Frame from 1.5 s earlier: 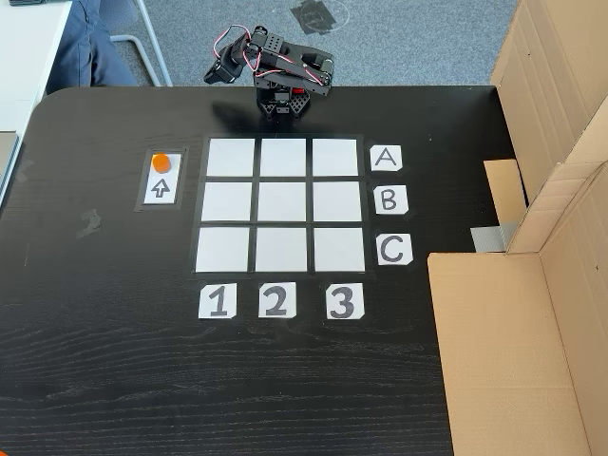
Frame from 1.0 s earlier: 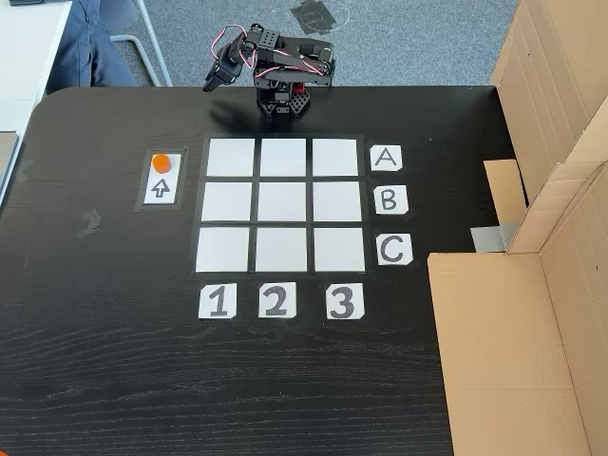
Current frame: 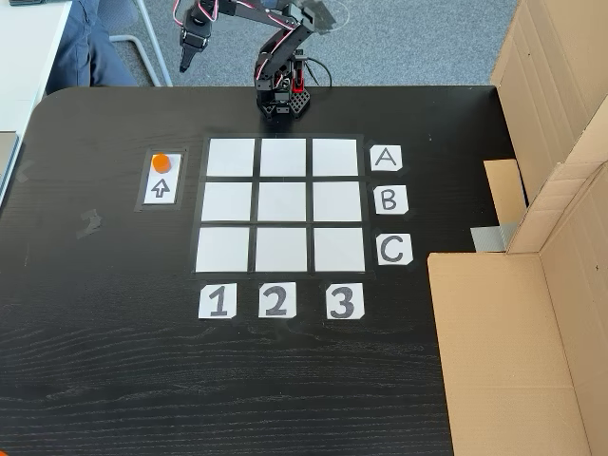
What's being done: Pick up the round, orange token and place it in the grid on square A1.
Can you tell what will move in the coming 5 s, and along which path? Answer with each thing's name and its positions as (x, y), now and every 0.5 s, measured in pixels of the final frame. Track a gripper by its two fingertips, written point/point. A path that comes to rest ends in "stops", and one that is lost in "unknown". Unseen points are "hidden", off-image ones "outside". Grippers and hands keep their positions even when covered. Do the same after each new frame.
round orange token: (161, 163) (161, 163) (161, 163) (161, 163) (161, 163) (161, 163) (161, 163) (161, 163) (161, 162) (149, 149) (142, 106)
gripper: (185, 59)/(184, 70) (162, 78)/(161, 93) (165, 113)/(167, 132) (165, 136)/(167, 156) (164, 147)/(165, 168) (162, 154)/(163, 174) (161, 157)/(162, 177) (162, 159)/(164, 177) (163, 160)/(163, 171) (153, 152)/(154, 162) (138, 107)/(137, 117)

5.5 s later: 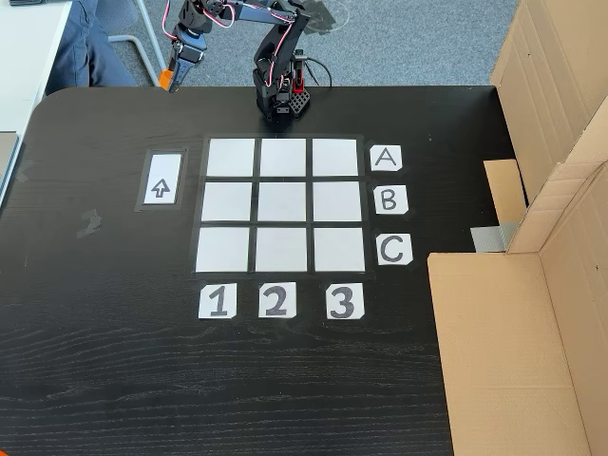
round orange token: (168, 80) (201, 94) (213, 112) (219, 132) (222, 142) (228, 147) stops
gripper: (166, 82)/(168, 91) (202, 94)/(206, 103) (219, 115)/(224, 124) (218, 132)/(223, 141) (218, 142)/(226, 150) (226, 147)/(235, 154) (227, 148)/(235, 156) (227, 149)/(238, 159) (213, 147)/(228, 163) (173, 120)/(184, 138) (150, 48)/(150, 67)

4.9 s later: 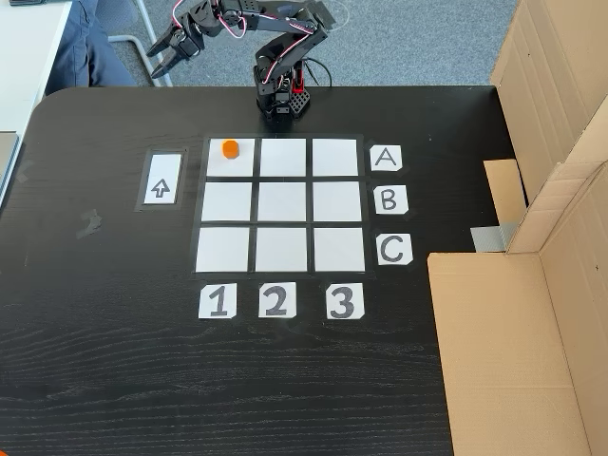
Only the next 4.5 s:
gripper: (147, 61)/(150, 80) (185, 36)/(181, 47) (208, 66)/(206, 72) (206, 79)/(204, 82) stops

